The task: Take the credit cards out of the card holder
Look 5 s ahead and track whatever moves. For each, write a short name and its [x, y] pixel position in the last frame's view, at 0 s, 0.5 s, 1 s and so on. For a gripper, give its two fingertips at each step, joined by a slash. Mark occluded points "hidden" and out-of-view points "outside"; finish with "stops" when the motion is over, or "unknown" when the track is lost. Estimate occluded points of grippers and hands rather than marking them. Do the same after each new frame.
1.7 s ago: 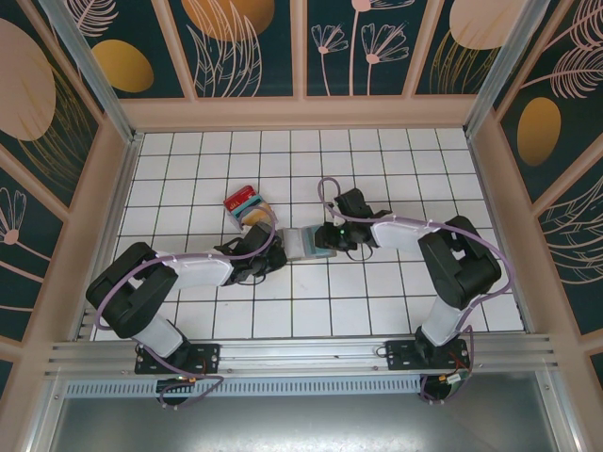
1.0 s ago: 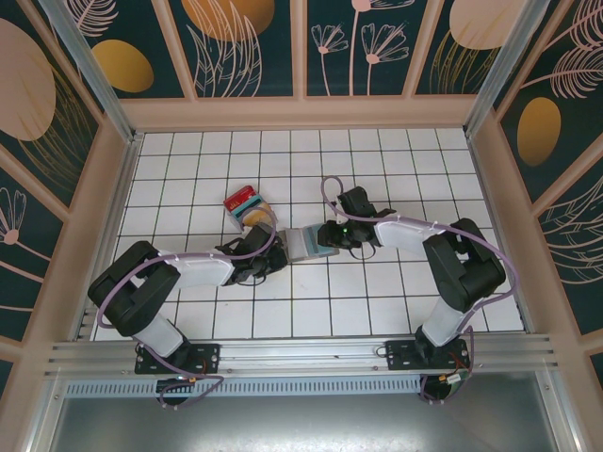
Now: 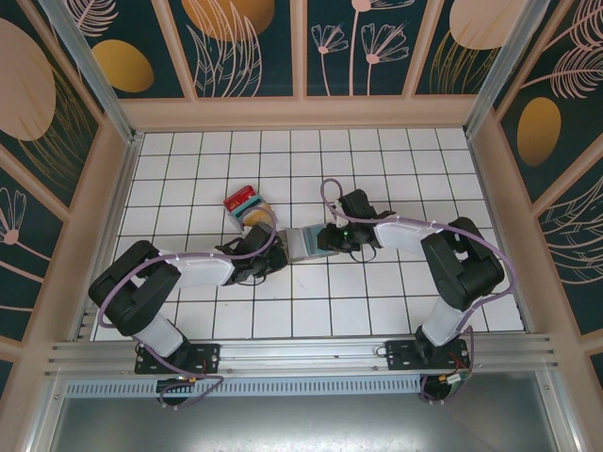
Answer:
teal credit card: [321, 239] [322, 239] [322, 239] [322, 239] [322, 239] [322, 239] [322, 238] [323, 238] [322, 238] [314, 237] [298, 241]
robot's right gripper: [320, 244]/[328, 245] [317, 243]/[326, 244] [321, 242]/[329, 242] [322, 239]/[331, 239] [322, 243]/[331, 243] [315, 247]/[324, 247] [317, 241]/[328, 242] [321, 240]/[332, 241] [316, 246]/[326, 247] [306, 242]/[316, 243] [294, 237]/[304, 238]

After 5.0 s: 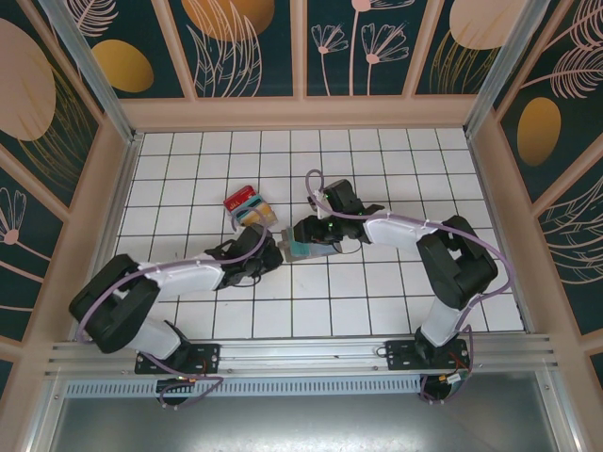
robot's left gripper: [275, 258]/[278, 256] [282, 244]/[284, 244] [289, 250]/[290, 250] stops
robot's right gripper: [294, 237]/[304, 238] [313, 235]/[320, 236] [318, 239]/[324, 240] [313, 239]/[319, 240] [308, 243]/[313, 243] [306, 238]/[311, 239] [303, 239]/[309, 239] [304, 241]/[308, 242] [307, 241]/[307, 241] [312, 241]/[312, 241] [315, 239]/[318, 240]

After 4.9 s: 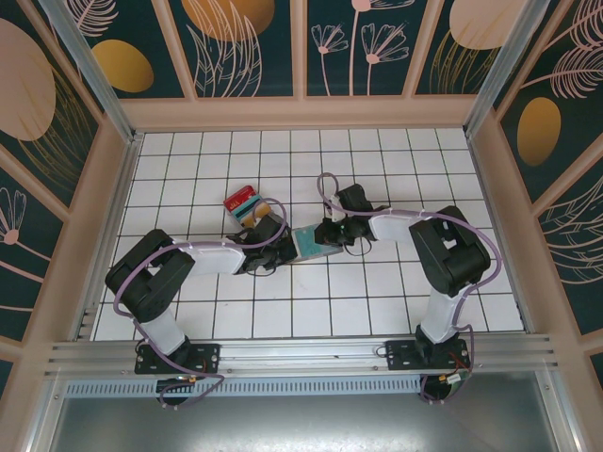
teal credit card: [308, 241] [312, 240] [315, 239] [318, 238] [318, 228] [318, 217] [315, 211] [309, 210] [304, 209] [297, 203] [283, 193]
robot's left gripper: [292, 253]/[293, 252] [292, 253]/[293, 253] [292, 253]/[293, 253] [292, 253]/[293, 253] [292, 253]/[294, 252] [287, 233]/[297, 227] [288, 218]/[292, 213] [292, 211]/[294, 207] [294, 213]/[296, 210] [293, 208]/[293, 207] [280, 190]/[280, 189]
robot's right gripper: [316, 239]/[318, 240] [316, 240]/[316, 240] [319, 239]/[319, 239] [327, 236]/[327, 236] [343, 222]/[343, 222] [336, 218]/[336, 218] [320, 206]/[320, 206] [316, 206]/[316, 206] [314, 207]/[314, 207] [312, 206]/[318, 210] [316, 201]/[331, 207]

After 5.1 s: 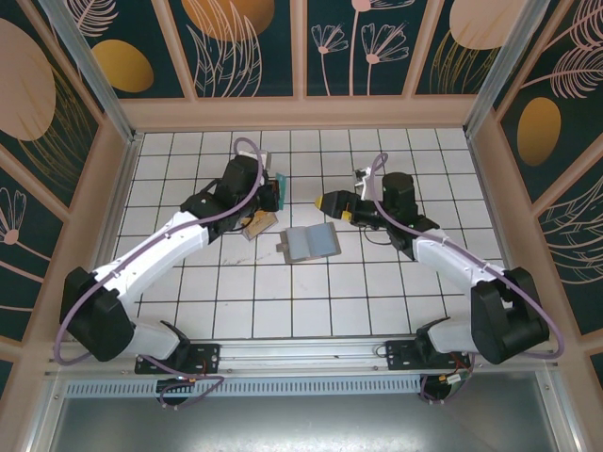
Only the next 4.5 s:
teal credit card: [280, 191] hidden hidden hidden hidden [247, 209] stops
robot's left gripper: [274, 188]/[275, 188] [253, 193]/[253, 194] [251, 201]/[252, 202] [252, 206]/[253, 207] [243, 198]/[250, 206] [237, 182]/[254, 193] [185, 199]/[222, 190] [140, 229]/[171, 210] [140, 217]/[171, 201] [155, 214]/[188, 205]
robot's right gripper: [317, 202]/[332, 208] [320, 205]/[335, 211] [321, 206]/[337, 211] [321, 206]/[338, 212] [321, 207]/[338, 213] [324, 205]/[340, 212] [337, 197]/[360, 205] [384, 195]/[417, 202] [411, 195]/[443, 203] [410, 204]/[441, 211]

